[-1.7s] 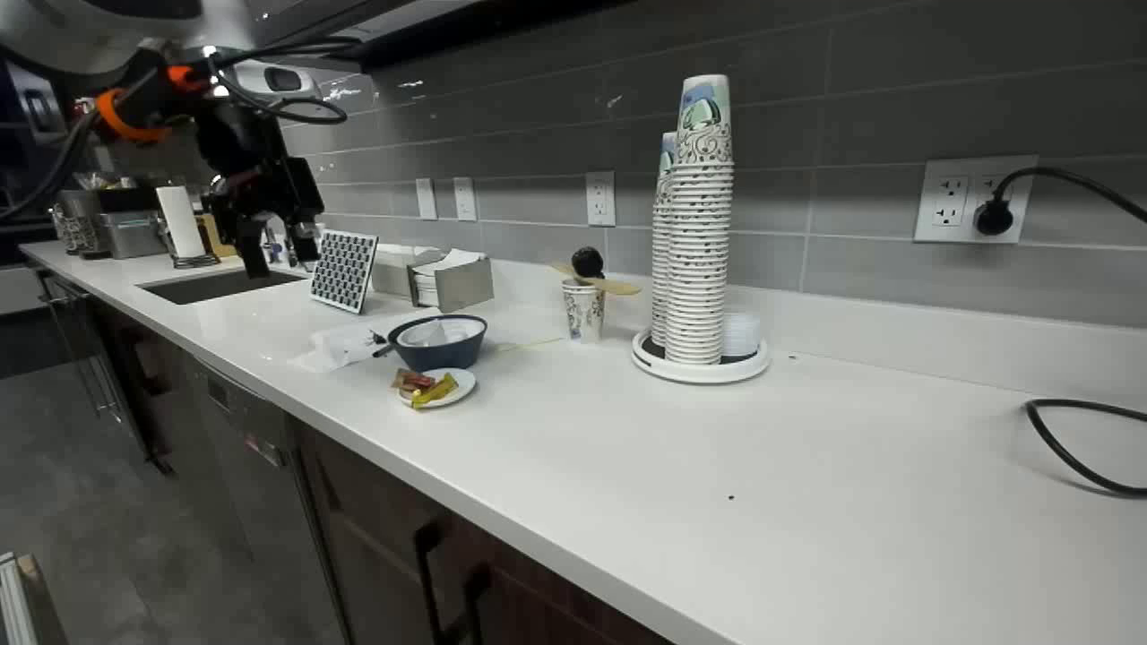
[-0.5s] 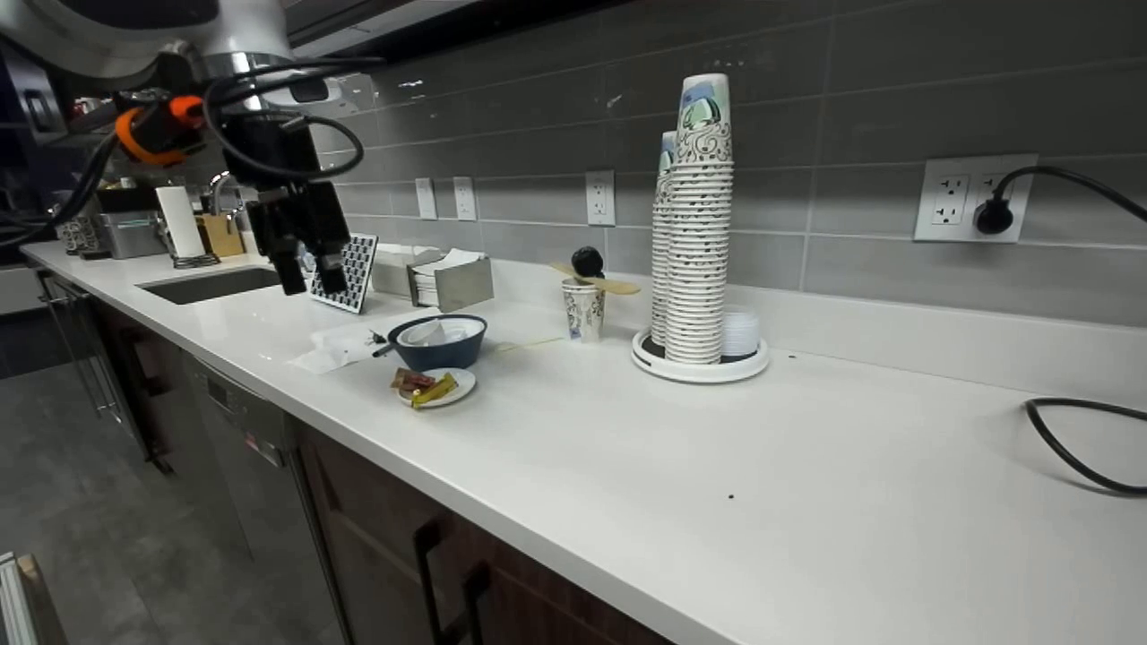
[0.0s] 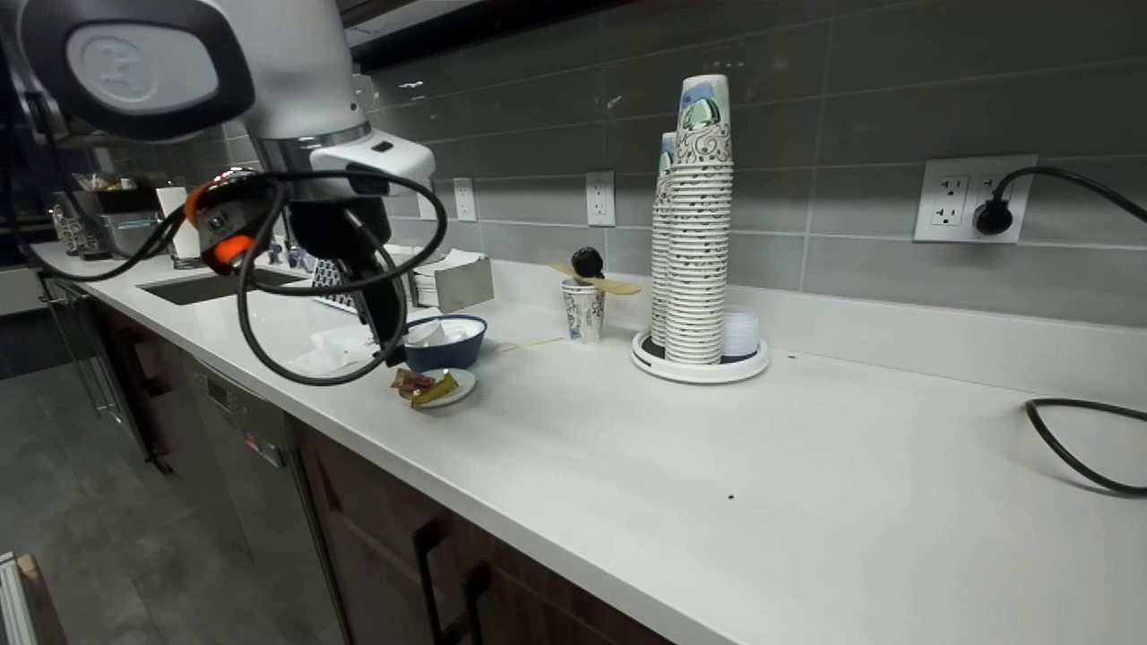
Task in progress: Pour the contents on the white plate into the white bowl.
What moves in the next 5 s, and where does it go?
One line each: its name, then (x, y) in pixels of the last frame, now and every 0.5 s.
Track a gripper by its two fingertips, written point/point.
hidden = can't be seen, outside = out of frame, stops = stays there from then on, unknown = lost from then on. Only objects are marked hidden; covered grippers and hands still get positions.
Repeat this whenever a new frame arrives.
gripper: (397, 362)/(372, 324) (403, 366)/(387, 321) (433, 367)/(421, 305) (436, 356)/(405, 294) (423, 376)/(392, 317) (428, 359)/(391, 309) (465, 386)/(429, 340) (474, 397)/(444, 357) (469, 407)/(442, 373) (460, 400)/(446, 381) (452, 392)/(450, 389)

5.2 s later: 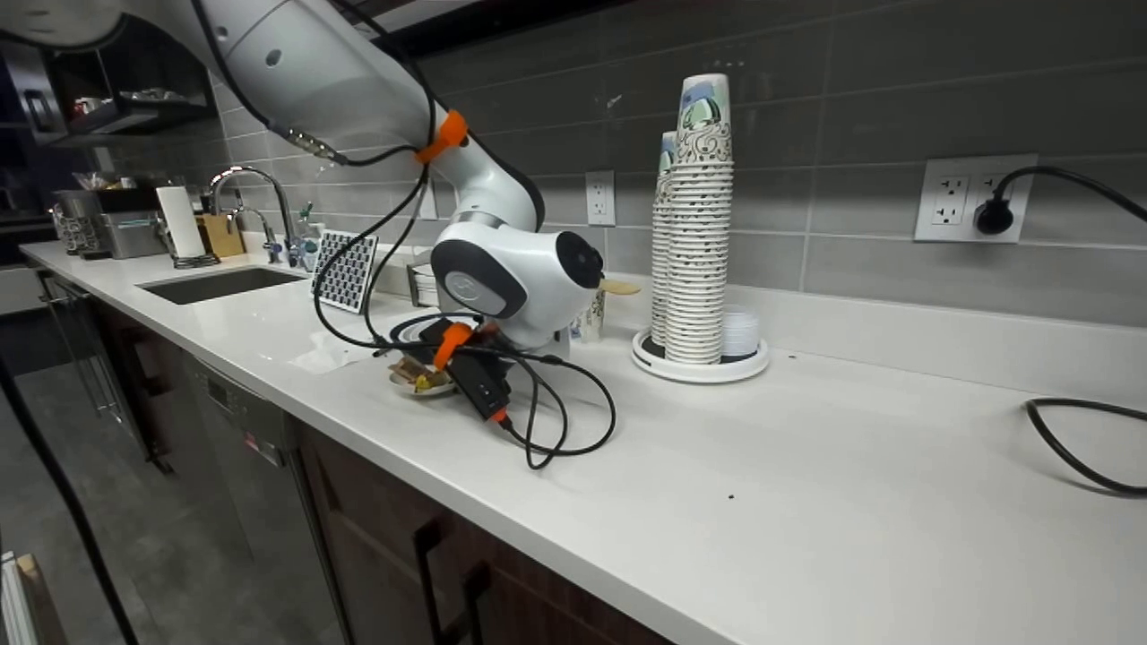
small white plate: (430, 380) (460, 372) (484, 361) (468, 331) (452, 300) (455, 293) (461, 291) (461, 289) (469, 307) (479, 331) (487, 355)
yellow packet: (432, 380) (460, 373) (482, 363) (465, 333) (449, 302) (449, 296) (449, 296) (438, 298) (426, 320) (419, 331) (419, 331)
red-brown packet: (409, 371) (439, 363) (464, 353) (449, 322) (434, 291) (438, 287) (441, 293) (436, 303) (436, 324) (436, 335) (436, 335)
gripper: (455, 392)/(453, 389) (501, 394)/(498, 390) (517, 372)/(515, 369) (517, 312)/(514, 309) (478, 292)/(475, 289) (482, 287)/(479, 285) (497, 281)/(494, 280) (487, 252)/(483, 252) (494, 267)/(490, 267) (512, 323)/(509, 321) (520, 359)/(517, 356)

